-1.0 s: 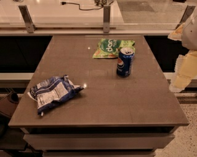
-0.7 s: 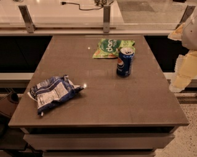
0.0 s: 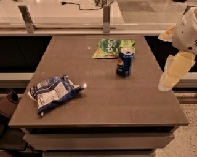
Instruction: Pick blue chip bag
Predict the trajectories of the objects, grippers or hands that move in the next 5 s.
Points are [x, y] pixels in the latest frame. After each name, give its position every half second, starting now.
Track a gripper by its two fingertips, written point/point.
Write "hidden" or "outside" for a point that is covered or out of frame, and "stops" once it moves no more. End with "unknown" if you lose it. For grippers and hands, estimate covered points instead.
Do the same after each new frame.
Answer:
blue chip bag: [54, 94] [54, 94] [54, 94] [54, 94] [54, 94] [54, 94] [54, 94] [54, 94] [54, 94] [51, 94] [49, 93]
robot gripper with yellow fingers: [163, 89]/[159, 37] [143, 96]/[140, 39] [114, 104]/[111, 43] [87, 103]/[87, 47] [70, 97]/[76, 48] [64, 99]/[70, 52] [56, 105]/[62, 60] [49, 110]/[56, 66] [45, 113]/[52, 70] [43, 109]/[48, 76] [41, 103]/[44, 84]

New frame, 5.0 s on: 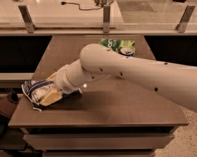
blue chip bag: [49, 93] [48, 92] [48, 92] [48, 92] [48, 91] [48, 91] [48, 91] [48, 90] [49, 89] [49, 82] [50, 73]
robot gripper with yellow fingers: [41, 103]/[44, 84] [41, 102]/[43, 84] [41, 101]/[43, 84] [41, 101]/[43, 84] [41, 101]/[43, 84] [41, 100]/[43, 84] [41, 100]/[43, 84] [40, 100]/[43, 84] [39, 98]/[43, 82] [40, 92]/[43, 76] [42, 83]/[45, 67]

